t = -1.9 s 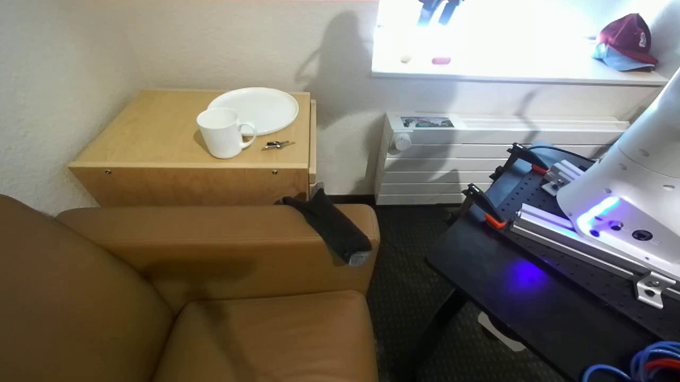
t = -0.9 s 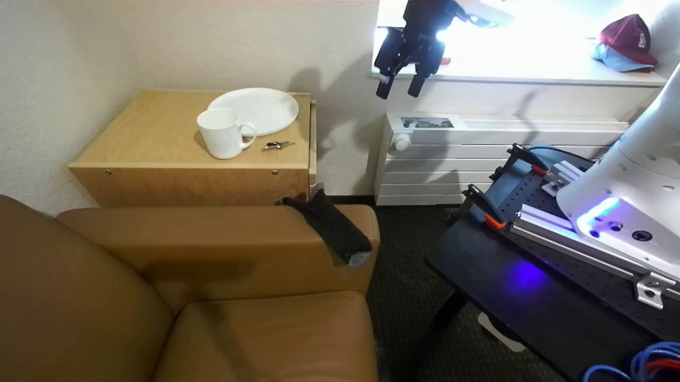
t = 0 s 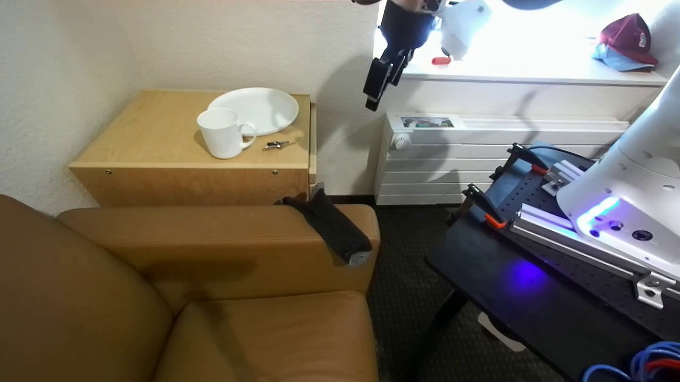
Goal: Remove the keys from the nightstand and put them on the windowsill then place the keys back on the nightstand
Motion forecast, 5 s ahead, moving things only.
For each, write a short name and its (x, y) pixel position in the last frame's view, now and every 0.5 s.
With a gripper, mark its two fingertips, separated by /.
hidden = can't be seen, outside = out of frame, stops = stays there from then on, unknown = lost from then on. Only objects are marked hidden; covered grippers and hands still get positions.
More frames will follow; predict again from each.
gripper: (389, 82)/(371, 106) (364, 39)/(348, 71) (344, 72)/(329, 102) (336, 97)/(324, 123) (296, 124)/(289, 149) (286, 127)/(278, 153) (277, 140)/(266, 159) (272, 137)/(264, 158) (274, 137)/(264, 157) (272, 143)/(265, 156) (272, 144)/(269, 148)

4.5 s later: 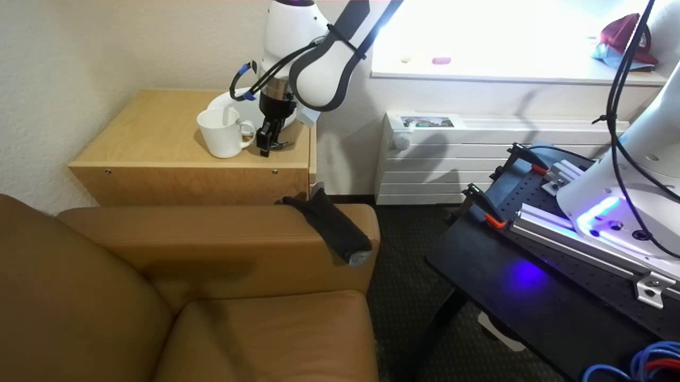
bunch of metal keys: (278, 145) (286, 143) (304, 125) (334, 96) (364, 74) (393, 64) (429, 49) (445, 43) (462, 47) (474, 60) (473, 67)
gripper: (272, 144)/(265, 156) (272, 144)/(270, 148) (289, 135)/(287, 139) (325, 88)/(322, 91) (364, 65)/(360, 66) (385, 59)/(381, 59) (440, 43)/(435, 43) (437, 41)/(433, 40) (464, 42)/(460, 40) (480, 59)/(477, 58) (481, 69)/(479, 68)

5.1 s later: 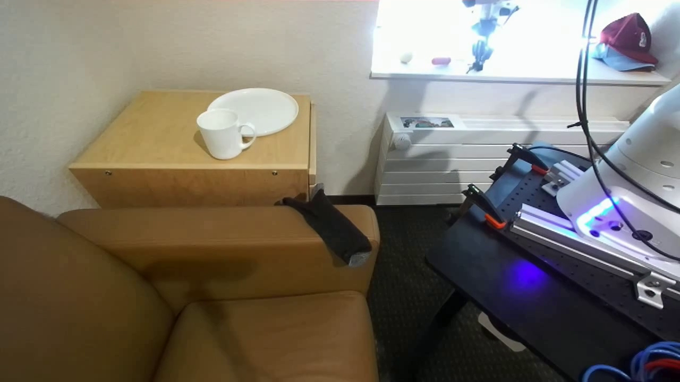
gripper: (480, 69)/(478, 68) (477, 66)/(470, 62) (483, 33)/(471, 22) (489, 11)/outside (478, 40)/(460, 33) (485, 57)/(466, 53) (476, 70)/(461, 63) (471, 68)/(463, 62) (469, 65)/(468, 64) (470, 48)/(467, 47) (464, 31)/(460, 30)

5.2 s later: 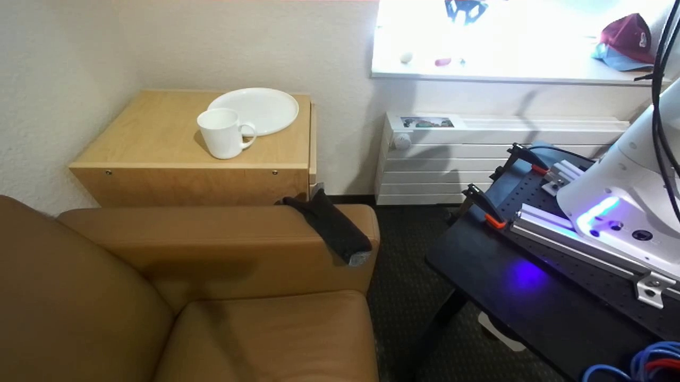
gripper: (462, 31)/(454, 29) (488, 49)/(468, 45) (489, 60)/(467, 56) (475, 58)/(454, 53) (475, 60)/(454, 55) (478, 60)/(456, 57) (480, 60)/(457, 57) (487, 50)/(465, 46) (494, 53)/(471, 51) (501, 65)/(478, 62) (509, 60)/(488, 52)

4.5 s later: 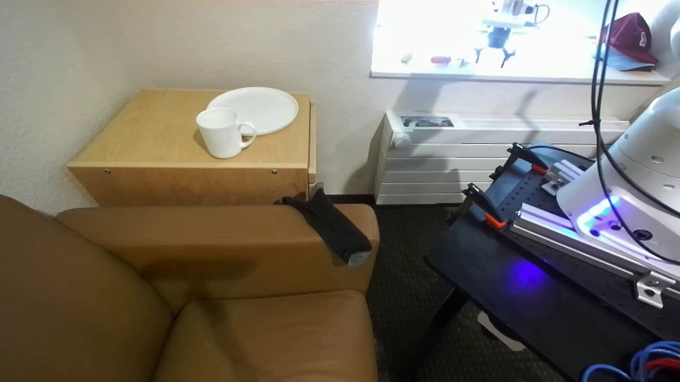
bunch of metal keys: (461, 63) (461, 63) (461, 63) (461, 63) (461, 63) (461, 63) (461, 63) (463, 63) (463, 63) (469, 51) (472, 37)
gripper: (501, 66)/(478, 63) (510, 59)/(489, 51) (501, 53)/(480, 44) (472, 62)/(451, 57) (475, 62)/(453, 58) (481, 61)/(459, 57) (489, 66)/(467, 63) (481, 66)/(466, 64) (471, 64)/(469, 64) (472, 50)/(470, 49) (493, 17)/(492, 17)

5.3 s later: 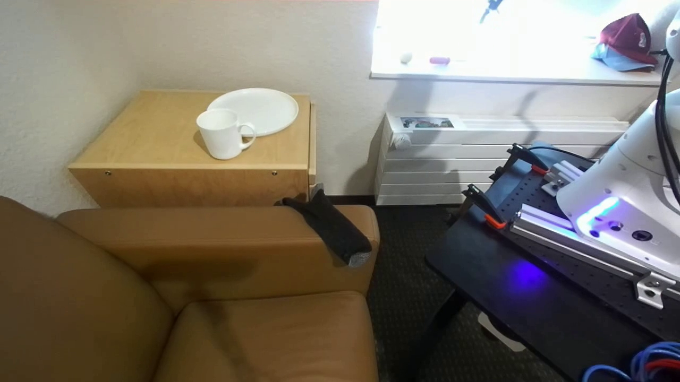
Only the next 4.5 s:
bunch of metal keys: (470, 35) (457, 42) (444, 49) (432, 56) (427, 60) (388, 85) (369, 89) (336, 110) (316, 123) (306, 130)
gripper: (493, 8)/(492, 8) (485, 4)/(484, 4) (463, 22)/(462, 23) (442, 46)/(443, 46) (438, 48)/(438, 49) (395, 74)/(397, 76) (381, 78)/(383, 79) (354, 113)/(355, 114) (314, 117)/(314, 119) (315, 125)/(316, 127)

